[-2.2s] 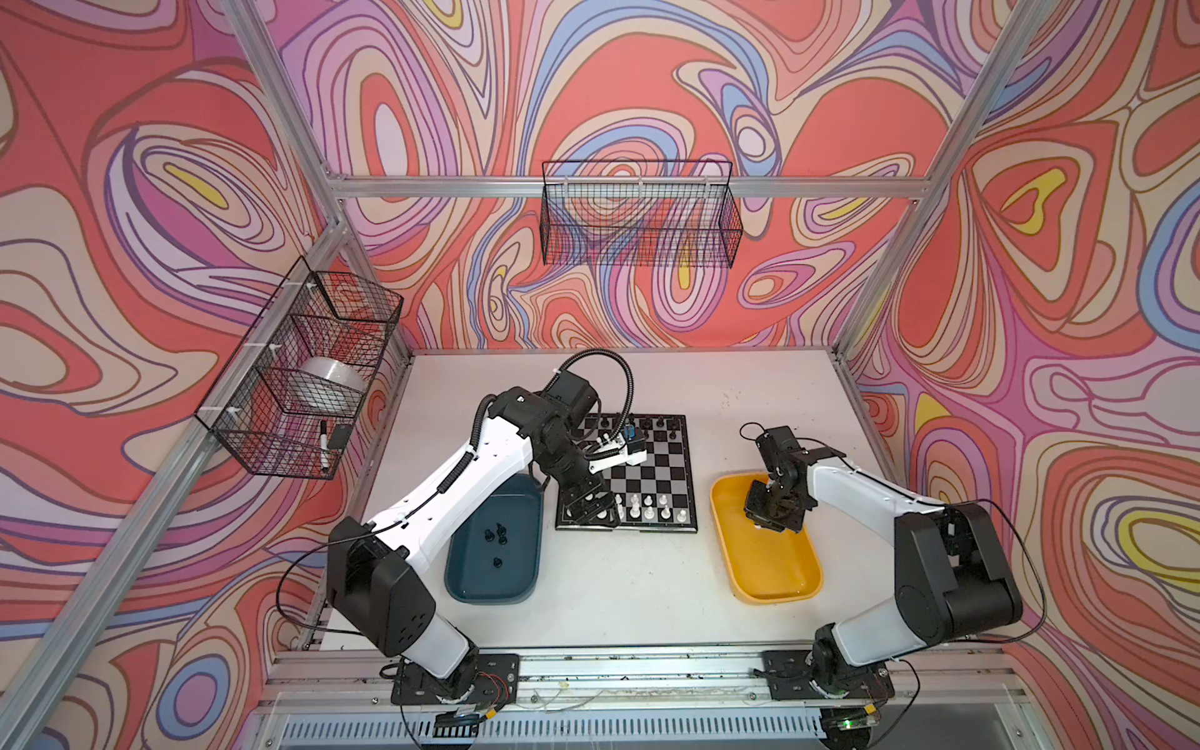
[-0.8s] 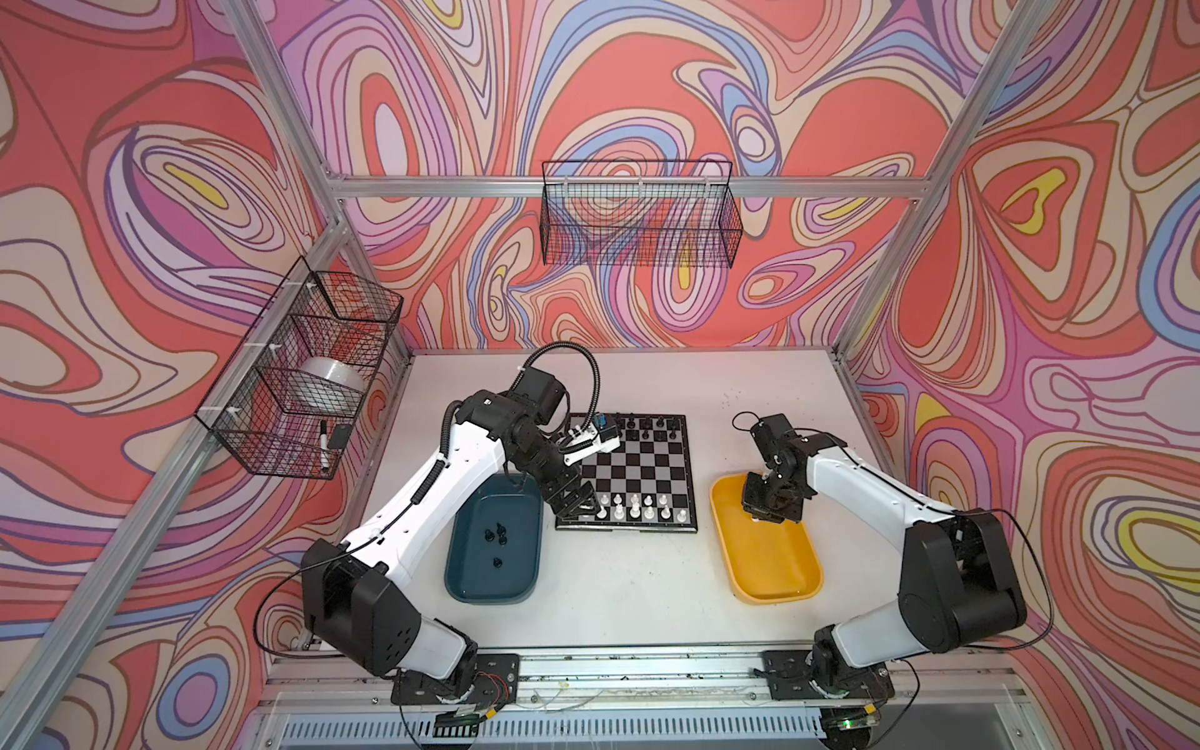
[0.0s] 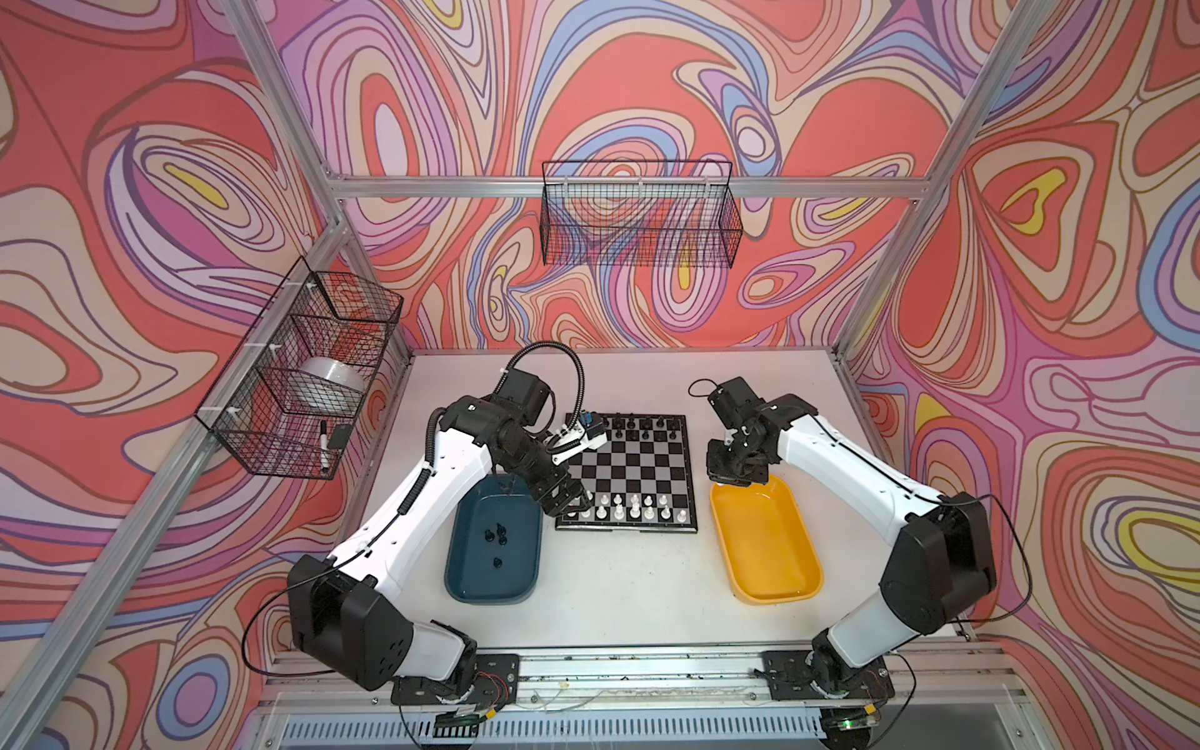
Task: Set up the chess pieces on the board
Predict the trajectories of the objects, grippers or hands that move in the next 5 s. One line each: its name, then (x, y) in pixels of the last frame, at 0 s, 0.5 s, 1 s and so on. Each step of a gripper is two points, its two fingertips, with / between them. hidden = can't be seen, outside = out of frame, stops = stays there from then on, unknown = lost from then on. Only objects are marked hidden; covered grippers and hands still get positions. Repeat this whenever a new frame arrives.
robot's left gripper: (567, 471)/(587, 506) (566, 470)/(586, 506) (565, 469)/(585, 505) (565, 469)/(586, 505) (564, 469)/(585, 504) (564, 471)/(585, 506) (564, 471)/(585, 506) (564, 471)/(585, 506) (558, 468)/(581, 505) (514, 455)/(545, 485) (477, 484)/(508, 505)
robot's right gripper: (719, 480)/(722, 480) (694, 484)/(698, 484) (680, 493)/(684, 493) (678, 495)/(682, 495) (678, 499)/(681, 499) (676, 501)/(682, 501) (674, 497)/(683, 497) (674, 485)/(685, 486) (700, 469)/(710, 470) (690, 466)/(699, 466) (646, 449)/(653, 448)

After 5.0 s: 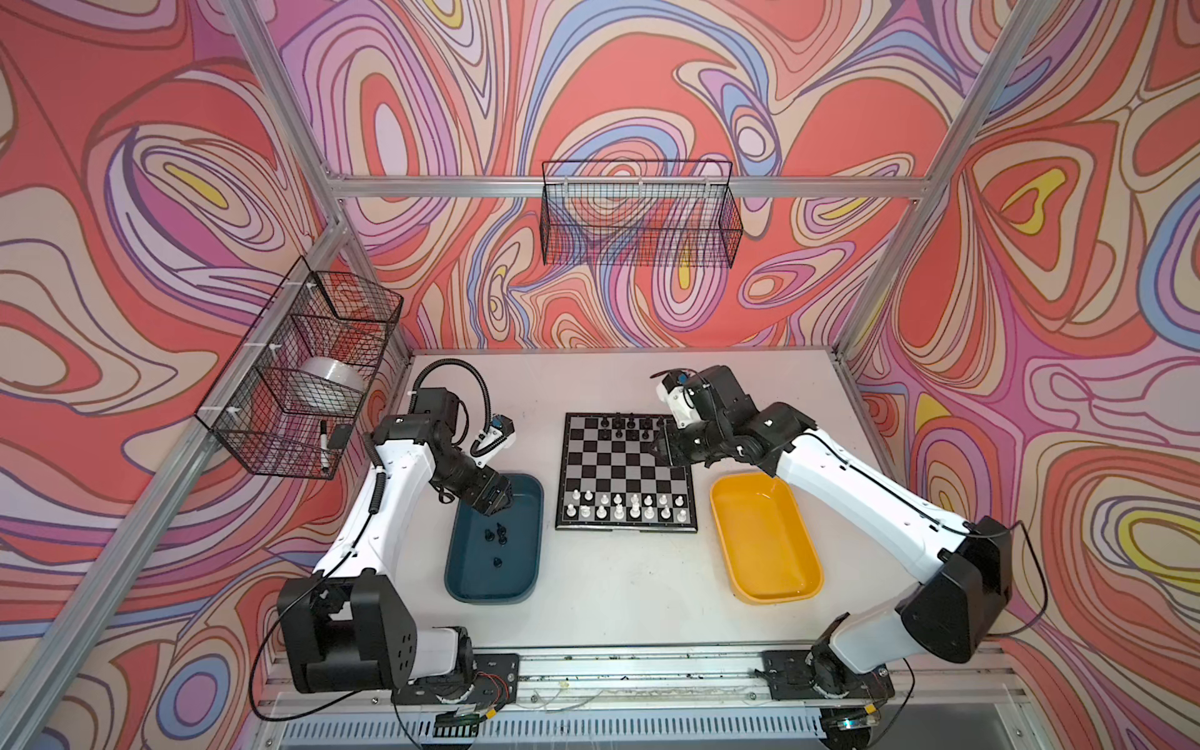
robot's left gripper: (479, 483)/(510, 503) (477, 484)/(493, 506) (479, 484)/(486, 503) (492, 505)/(495, 528) (490, 511)/(495, 532) (482, 520)/(489, 540) (483, 522)/(489, 540) (484, 527)/(490, 542) stops
robot's right gripper: (649, 450)/(656, 449) (624, 433)/(630, 432) (633, 437)/(640, 436) (637, 438)/(644, 437) (641, 439)/(648, 438) (636, 440)/(643, 439) (633, 441)/(640, 440) (631, 442)/(638, 440) (627, 441)/(634, 439) (614, 443)/(620, 441) (613, 447)/(619, 446)

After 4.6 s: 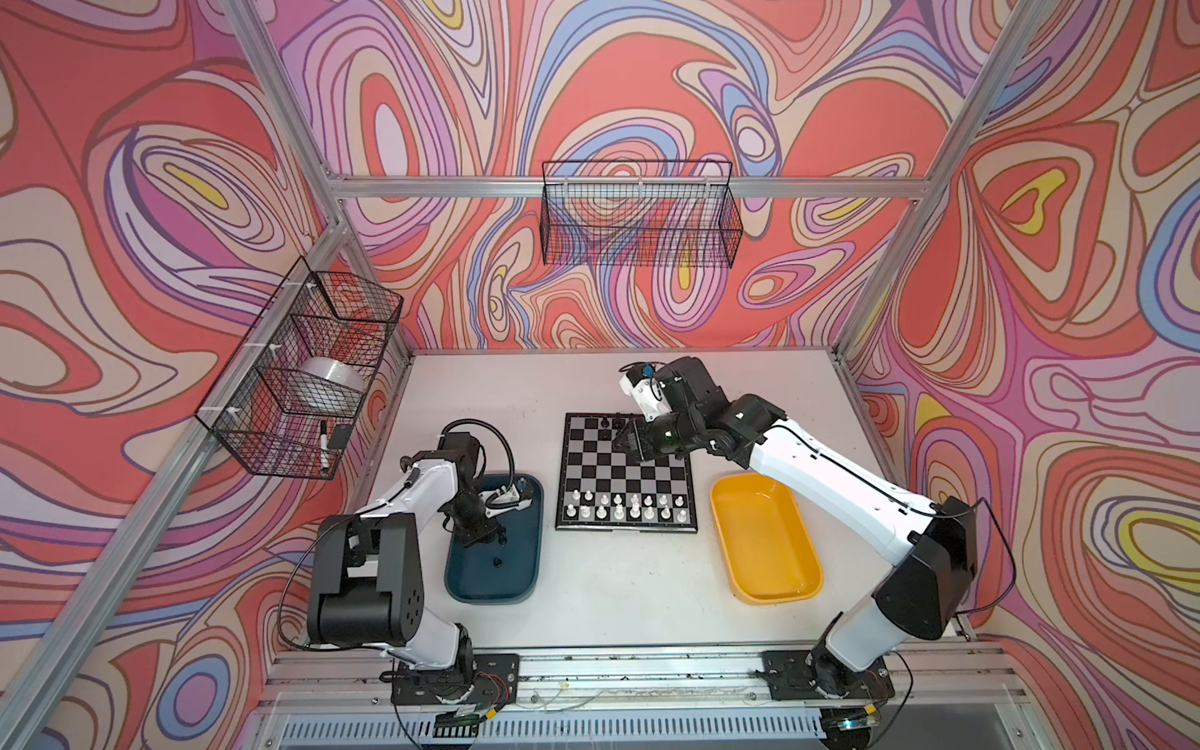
robot's left gripper: (487, 532)/(490, 541) (485, 532)/(488, 538) (485, 531)/(486, 535) (475, 515)/(477, 518) (480, 460)/(482, 464) (528, 427)/(530, 431) (565, 415)/(567, 418) (571, 413)/(573, 416) stops
robot's right gripper: (613, 445)/(619, 443) (612, 448)/(618, 446) (611, 450)/(617, 448) (608, 453)/(614, 452) (607, 454)/(613, 453) (612, 460)/(618, 458) (620, 464)/(626, 463) (620, 473)/(627, 472) stops

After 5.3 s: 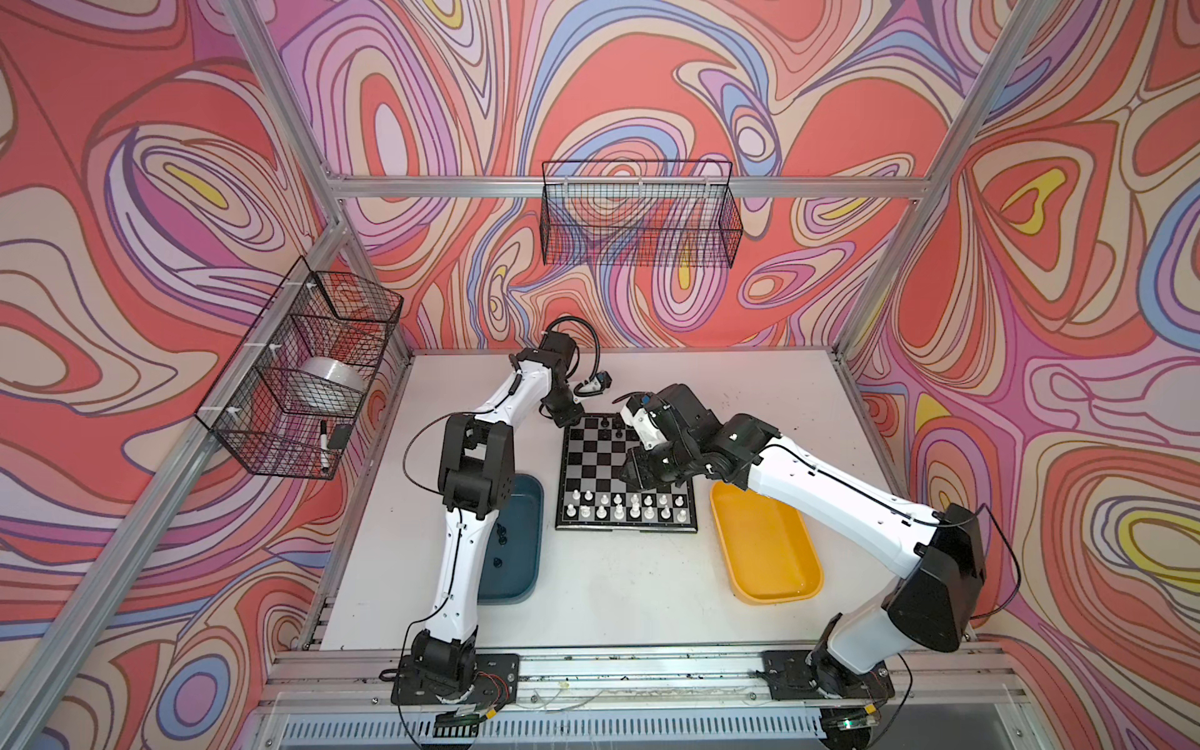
robot's left gripper: (573, 413)/(578, 423) (571, 410)/(579, 425) (556, 408)/(566, 425) (497, 448)/(507, 464) (488, 491)/(497, 506) (485, 499)/(502, 505) (486, 512)/(505, 510) (486, 513)/(503, 508) (492, 525)/(510, 520) stops
robot's right gripper: (619, 476)/(625, 475) (618, 475)/(625, 474) (617, 477)/(624, 475) (602, 473)/(608, 471) (595, 476)/(601, 474) (591, 476)/(597, 474) (588, 480)/(594, 478) (589, 486)/(595, 484) (590, 491)/(596, 489) stops

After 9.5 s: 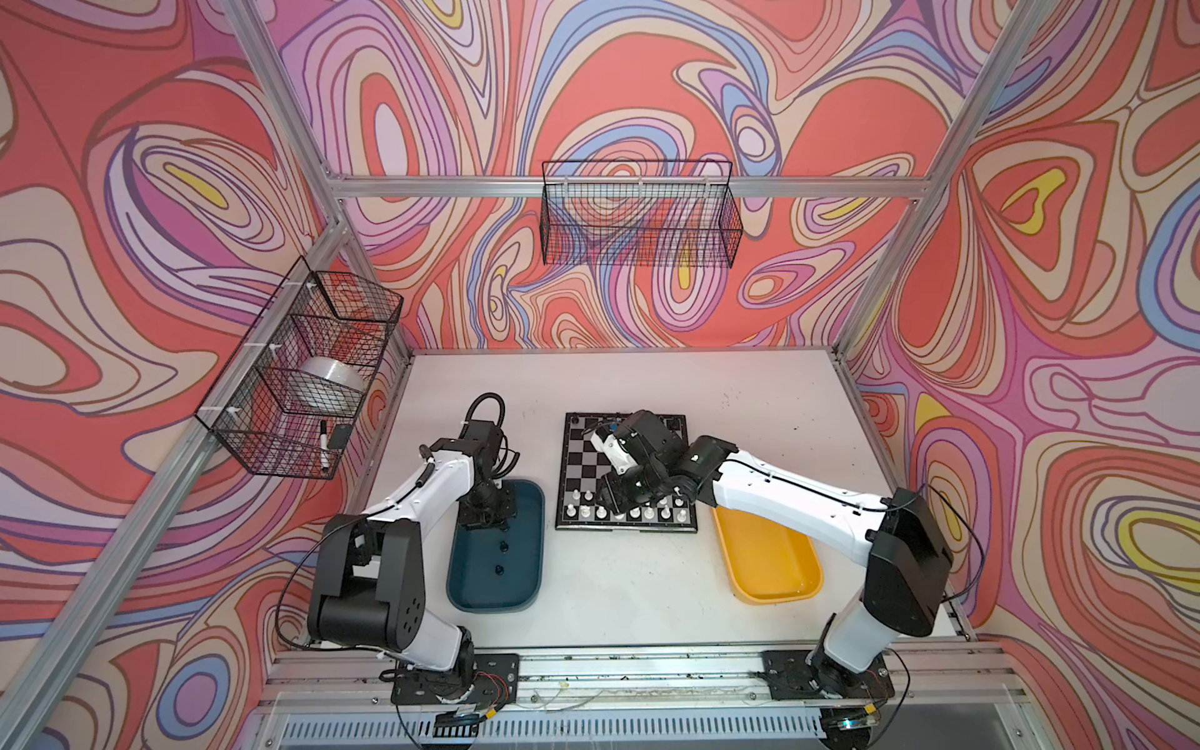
black chess piece: (503, 527) hidden hidden hidden hidden hidden hidden hidden hidden hidden (593, 422)
robot's left gripper: (501, 526)/(504, 525) (501, 512)/(503, 512) (506, 494)/(508, 494) (511, 461)/(514, 462) (541, 428)/(544, 429) (578, 412)/(580, 413) (584, 409)/(586, 410) (589, 405)/(591, 406) (590, 412)/(592, 413) stops
robot's right gripper: (595, 501)/(601, 499) (595, 501)/(601, 499) (595, 501)/(601, 499) (596, 501)/(601, 499) (610, 483)/(616, 482) (628, 466)/(634, 465) (630, 469)/(635, 469) stops

